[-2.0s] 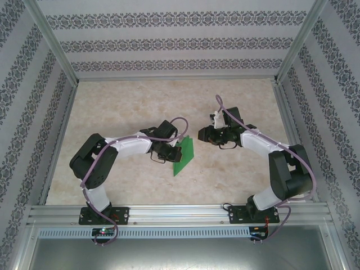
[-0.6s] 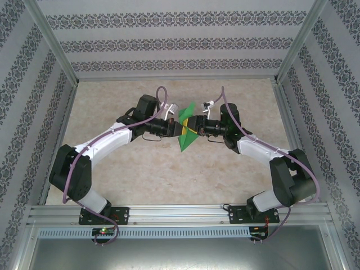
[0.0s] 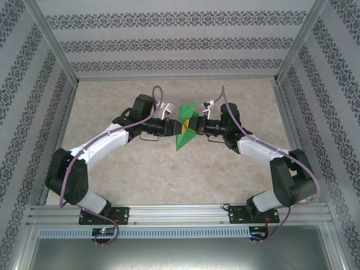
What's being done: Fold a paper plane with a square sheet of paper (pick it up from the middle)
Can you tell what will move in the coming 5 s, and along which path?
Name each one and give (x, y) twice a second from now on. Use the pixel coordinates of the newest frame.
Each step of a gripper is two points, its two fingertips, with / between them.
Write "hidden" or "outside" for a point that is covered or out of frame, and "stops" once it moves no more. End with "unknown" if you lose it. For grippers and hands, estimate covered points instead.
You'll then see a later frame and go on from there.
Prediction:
green folded paper: (187, 125) (185, 120) (184, 117) (185, 116) (186, 115) (186, 114) (187, 114) (187, 115) (187, 115) (184, 119) (181, 132)
robot's left gripper: (181, 132)/(185, 131) (168, 137)/(176, 134) (171, 131)/(177, 128) (177, 133)/(183, 130) (175, 133)/(182, 130) (175, 137)/(182, 132) (181, 127)/(184, 125) (181, 129)/(184, 128) (183, 129)/(184, 129) (174, 127)/(175, 127) (155, 135)/(156, 135)
robot's right gripper: (184, 124)/(184, 124) (183, 120)/(183, 120) (183, 118)/(183, 118) (183, 117)/(183, 117) (183, 116)/(183, 116) (184, 115)/(185, 115) (184, 115)/(184, 116) (184, 115)/(184, 116) (184, 116)/(185, 117) (195, 115)/(199, 118) (201, 120)/(208, 123)

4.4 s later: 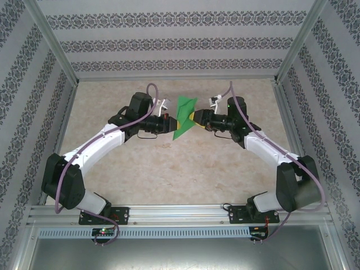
green folded paper: (185, 116) (182, 129) (179, 143) (179, 149) stops
robot's left gripper: (179, 127)/(180, 127) (155, 132)/(156, 132) (166, 148)/(166, 149) (176, 157)/(180, 163) (181, 157)/(191, 167) (150, 146)/(163, 147) (151, 149)/(163, 147) (153, 150)/(164, 148) (158, 151)/(167, 148) (167, 152)/(173, 149) (172, 151)/(177, 149)
robot's right gripper: (190, 117)/(194, 120) (202, 116)/(208, 119) (205, 129)/(213, 132) (207, 129)/(214, 133) (204, 130)/(209, 132) (186, 145)/(190, 146) (179, 157)/(180, 157) (178, 158)/(179, 158) (180, 158)/(181, 158) stops

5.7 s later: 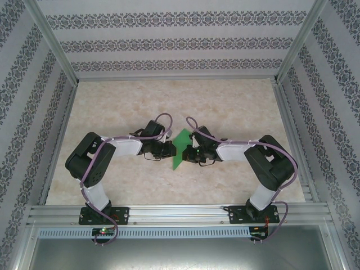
green folded paper: (182, 147) (183, 146) (183, 146) (184, 145) (185, 146) (187, 146) stops
robot's left gripper: (175, 155)/(177, 154) (177, 155)/(179, 155) (174, 152)/(178, 152) (176, 152)/(177, 152) (178, 152)/(179, 152) (181, 155)/(181, 155) (183, 156)/(184, 156) stops
robot's right gripper: (183, 158)/(184, 158) (184, 157)/(185, 157) (185, 157)/(185, 157) (185, 157)/(185, 157) (185, 157)/(185, 157) (185, 156)/(186, 157) (185, 156)/(186, 156) (186, 156)/(187, 157) (189, 152)/(191, 154) (186, 145)/(190, 147) (188, 146)/(189, 147)

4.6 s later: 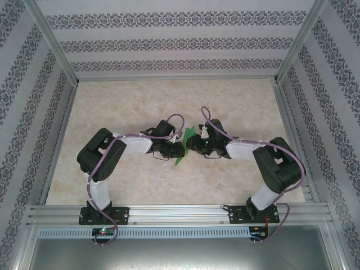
green folded paper: (187, 143) (186, 143) (184, 141) (182, 140) (182, 140) (182, 140) (183, 140) (182, 140) stops
robot's left gripper: (183, 156)/(185, 155) (183, 156)/(185, 155) (181, 155)/(184, 155) (171, 153)/(175, 154) (173, 157)/(176, 158) (173, 161)/(176, 161) (173, 161)/(174, 161) stops
robot's right gripper: (186, 145)/(190, 147) (188, 146)/(189, 146) (187, 144)/(187, 144) (187, 144)/(187, 144) (187, 145)/(187, 145) (187, 145)/(187, 145) (187, 144)/(187, 144) (185, 143)/(186, 143) (184, 143)/(184, 143) stops

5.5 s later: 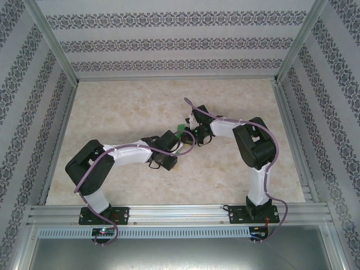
robot's left gripper: (170, 161)/(173, 164) (169, 150)/(172, 151) (174, 154)/(174, 154) (176, 156)/(176, 156) (176, 156)/(176, 156) (174, 161)/(175, 161) (172, 160)/(173, 160) (175, 153)/(176, 153) (176, 155)/(176, 155) (175, 156)/(176, 156) (173, 161)/(174, 162)

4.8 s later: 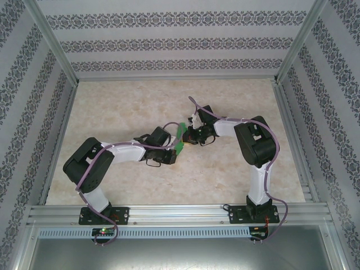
robot's left gripper: (175, 160)/(175, 160) (170, 165)/(170, 165) (177, 152)/(177, 152) stops
robot's right gripper: (183, 142)/(183, 142) (184, 142)/(184, 142) (184, 142)/(184, 142) (184, 142)/(184, 142) (184, 141)/(185, 141) (191, 135)/(193, 136) (180, 140)/(180, 140) (181, 142)/(181, 142) (181, 142)/(181, 142) stops

